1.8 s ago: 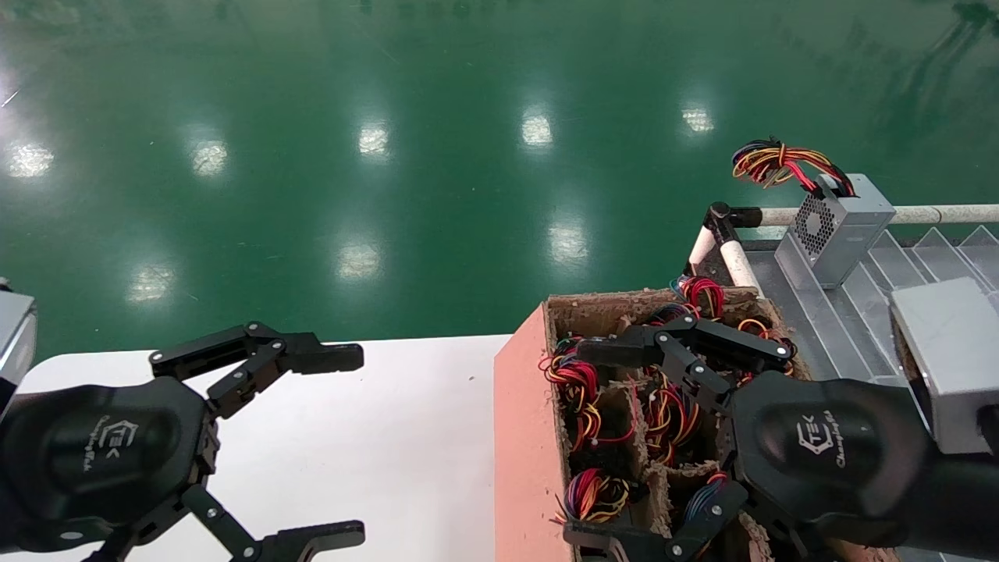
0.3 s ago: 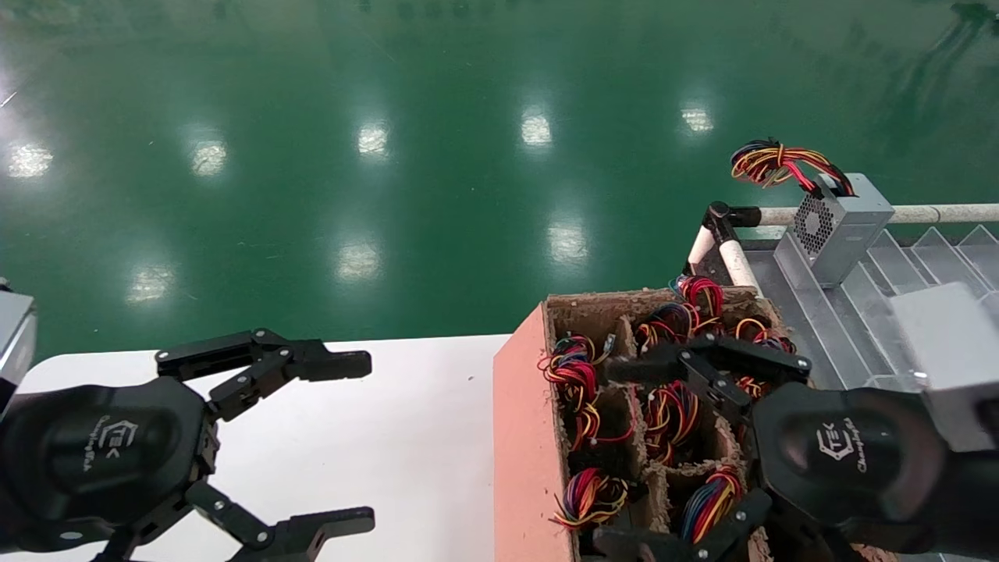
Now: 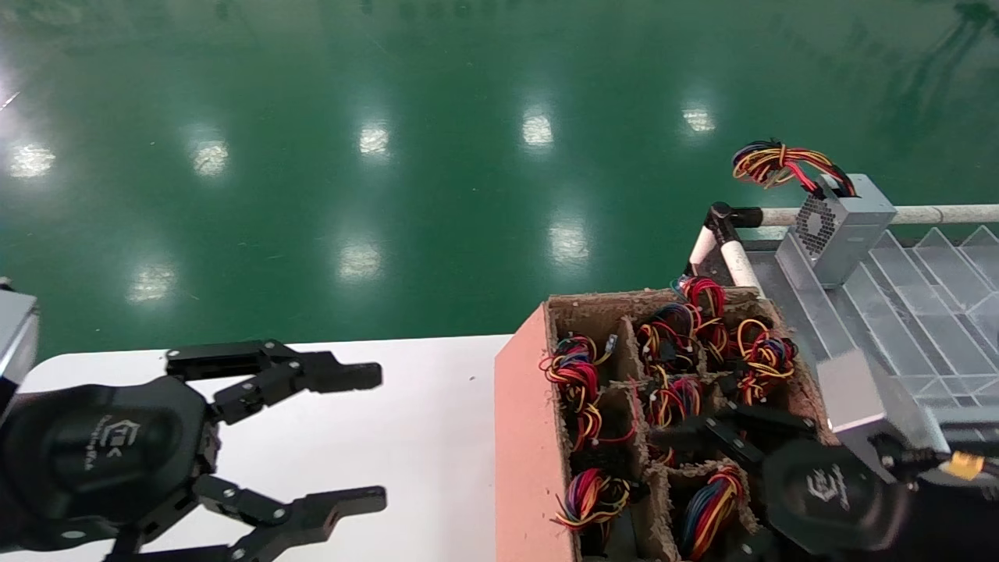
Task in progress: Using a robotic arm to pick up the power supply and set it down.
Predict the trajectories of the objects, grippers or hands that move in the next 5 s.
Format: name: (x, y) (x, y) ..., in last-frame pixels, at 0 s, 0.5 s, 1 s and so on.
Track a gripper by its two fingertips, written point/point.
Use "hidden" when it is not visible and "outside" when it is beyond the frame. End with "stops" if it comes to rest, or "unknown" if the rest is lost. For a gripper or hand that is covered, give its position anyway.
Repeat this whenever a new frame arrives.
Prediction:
gray power supply with colored cables: hidden hidden hidden hidden hidden hidden (792, 403) (818, 258) (873, 210) (916, 245) (920, 276)
robot's left gripper: (376, 509)/(374, 380) (389, 468)/(388, 409) (392, 444)/(392, 430) stops
robot's right gripper: outside/(668, 463) outside/(711, 523) outside/(722, 560) outside outside (781, 454)/(780, 436) (839, 255)/(843, 239) (907, 100)/(915, 85) outside outside outside

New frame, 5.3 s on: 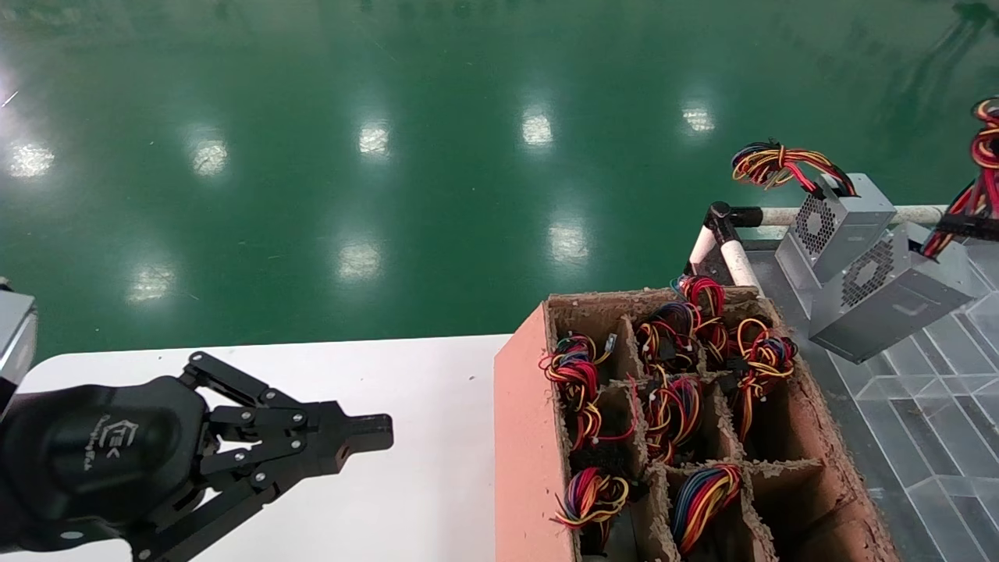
gray power supply with colored cables: (905, 279) (912, 286) (913, 258) (908, 248) (892, 251) (886, 262) (883, 263) (875, 264) (867, 265) stops
robot's right gripper: outside outside outside outside (958, 177)/(966, 169) (941, 204)/(948, 196) (940, 196)/(950, 187) (947, 185)/(968, 166) (953, 157)/outside (886, 165)/(936, 107) (785, 213)/(823, 149)

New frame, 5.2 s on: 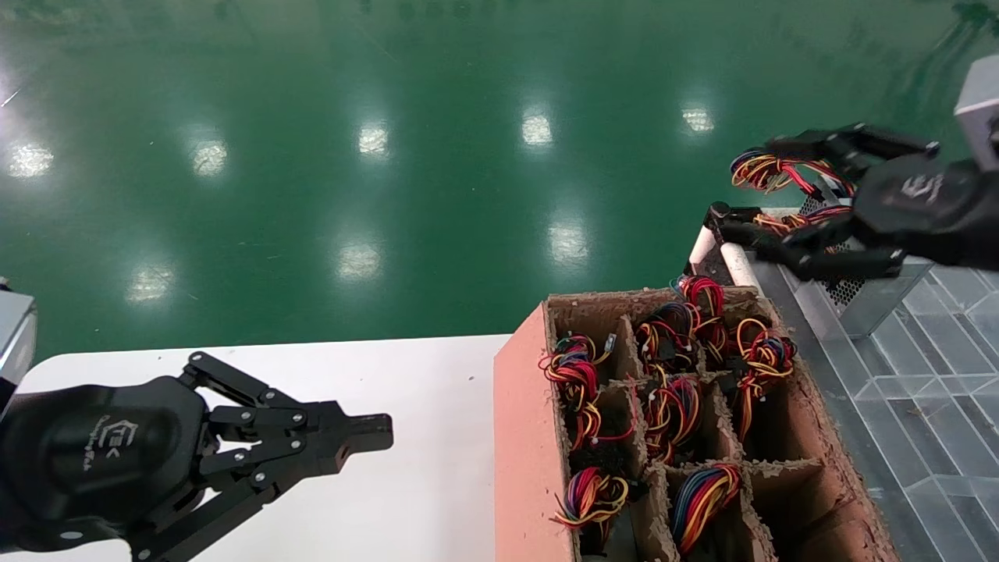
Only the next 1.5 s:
robot's left gripper: (393, 441)/(392, 433) (392, 452)/(391, 423) (385, 485)/(383, 396) (369, 522)/(368, 371)
robot's right gripper: (747, 243)/(779, 175) (662, 354)/(680, 266) (605, 538)/(607, 393) (603, 558)/(603, 405)

